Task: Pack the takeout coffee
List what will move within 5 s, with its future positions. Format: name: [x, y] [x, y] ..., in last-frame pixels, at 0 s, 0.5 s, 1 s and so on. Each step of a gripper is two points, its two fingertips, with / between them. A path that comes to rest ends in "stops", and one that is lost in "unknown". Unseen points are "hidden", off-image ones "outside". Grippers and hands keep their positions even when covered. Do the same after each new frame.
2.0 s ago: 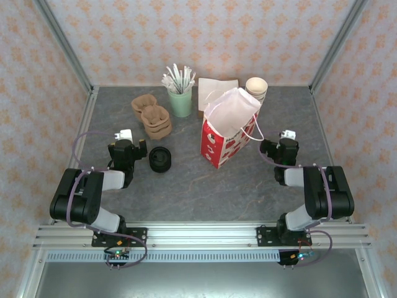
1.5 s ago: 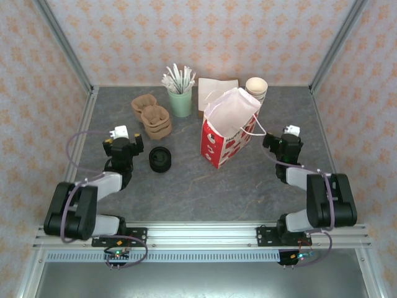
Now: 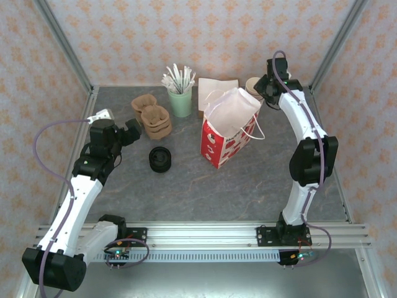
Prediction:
green paper cup: [256, 89] [255, 89] [255, 89] [255, 88] [255, 86] [263, 82] [275, 90] [263, 158] [239, 164] [216, 170] [192, 176]
robot's left gripper: [111, 133]/[133, 123] [111, 132]/[133, 123] [111, 132]/[133, 123] [110, 133]/[132, 123] [110, 133]/[132, 123] [109, 131]/[132, 121] [112, 130]/[134, 121] [131, 147]/[152, 140] [136, 160]/[154, 154] [143, 162]/[153, 159] [147, 159]/[153, 158]
robot's right gripper: [260, 87]/[267, 93] [262, 88]/[266, 91] [264, 89]/[266, 91] [264, 90]/[267, 92] [265, 91]/[265, 91] [273, 78]/[273, 78] [297, 88]/[297, 88] [278, 157]/[278, 157] [237, 176]/[237, 176] [211, 173]/[211, 173] [205, 172]/[205, 172]

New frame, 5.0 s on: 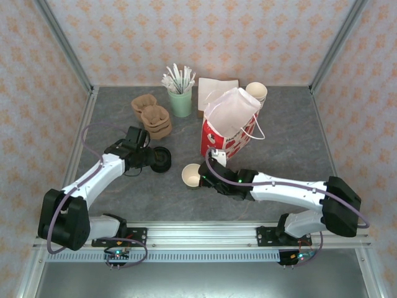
black cup lid: [160, 158] [160, 158] [161, 156] [165, 149] [172, 149] [177, 151] [191, 154] [208, 158] [225, 163] [223, 170] [220, 171]
robot's left gripper: [147, 159]/[153, 158] [147, 159]/[152, 158] [148, 158]/[151, 158] [151, 151]/[153, 151] [160, 150]/[162, 150] [165, 150]/[167, 150] [167, 149]/[169, 149] [165, 135]/[177, 142] [198, 142]/[202, 167] [214, 164]/[211, 180] [212, 172]/[211, 179]
robot's right gripper: [205, 172]/[205, 172] [204, 173]/[205, 173] [199, 170]/[206, 170] [188, 155]/[197, 155] [180, 151]/[191, 150] [185, 149]/[192, 149] [190, 148]/[191, 148] [207, 144]/[207, 144] [237, 162]/[237, 162] [232, 172]/[232, 172] [231, 175]/[231, 175]

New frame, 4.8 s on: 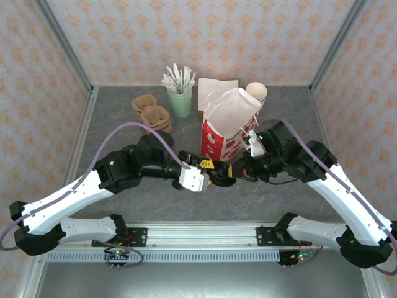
black cup lid: [221, 174] [217, 167] [213, 160] [199, 160] [191, 167] [190, 170] [191, 171] [192, 173] stops
robot's left gripper: [214, 167]/[211, 179] [212, 172]/[211, 177] [209, 165]/[210, 167] [188, 157]/[189, 158] [183, 166]/[184, 166] [182, 167]/[183, 167] [182, 171]/[184, 170] [181, 173]/[184, 171] [180, 176]/[183, 174] [178, 177]/[184, 174] [175, 177]/[185, 173]
robot's right gripper: [230, 174]/[230, 174] [230, 172]/[232, 173] [236, 158]/[247, 161] [224, 165]/[232, 168] [212, 172]/[220, 176] [203, 169]/[211, 173] [201, 169]/[209, 173] [198, 168]/[207, 172] stops

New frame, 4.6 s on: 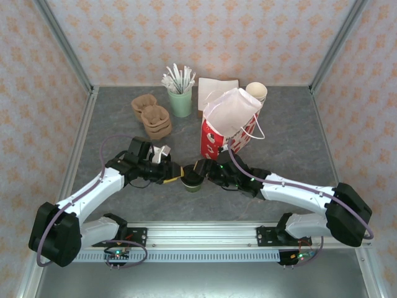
robot's right gripper: [196, 166]/[205, 171] [196, 167]/[205, 171] [195, 167]/[205, 172] [196, 168]/[206, 173] [196, 169]/[207, 174] [197, 170]/[207, 174] [198, 173]/[206, 177] [198, 175]/[205, 178] [199, 175]/[205, 179] [198, 174]/[204, 177] [200, 175]/[208, 179]

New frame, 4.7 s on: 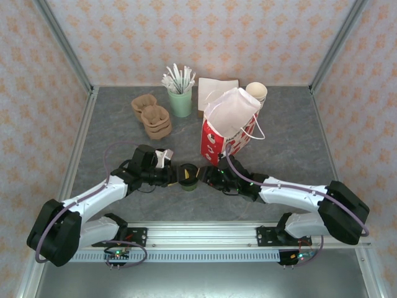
robot's left gripper: [180, 180]/[188, 177] [177, 180]/[187, 177] [175, 178]/[187, 175] [176, 179]/[184, 177] [180, 179]/[186, 177] [177, 179]/[185, 176] [176, 169]/[187, 167] [169, 147]/[182, 145] [143, 129]/[156, 120] [142, 122]/[151, 112] [143, 123]/[151, 115]
robot's right gripper: [198, 174]/[205, 177] [201, 175]/[209, 179] [196, 169]/[204, 173] [195, 170]/[204, 174] [196, 171]/[204, 175] [196, 172]/[205, 175] [196, 170]/[207, 175] [198, 162]/[209, 165] [215, 139]/[225, 142] [228, 129]/[239, 133] [227, 130]/[238, 134]

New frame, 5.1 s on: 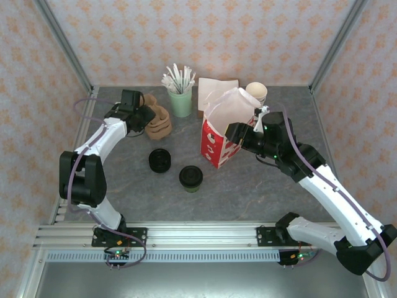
brown pulp cup carrier: [151, 112] [148, 98] [145, 84] [141, 71] [169, 78] [197, 84] [197, 98] [197, 111] [197, 121] [196, 123] [195, 125]
robot's left gripper: [143, 122]/[150, 115] [146, 119]/[149, 115] [148, 113]/[148, 112] [137, 84]/[137, 84] [170, 91]/[170, 91] [180, 98]/[180, 98] [177, 101]/[184, 102] [177, 92]/[188, 104] [191, 106]/[198, 124] [193, 114]/[198, 128] [194, 118]/[197, 129]
robot's right gripper: [227, 130]/[238, 134] [227, 130]/[237, 135] [228, 128]/[237, 133] [227, 115]/[235, 120] [204, 106]/[210, 108] [201, 106]/[205, 106] [206, 111]/[206, 111] [213, 123]/[213, 123] [211, 136]/[211, 136] stops

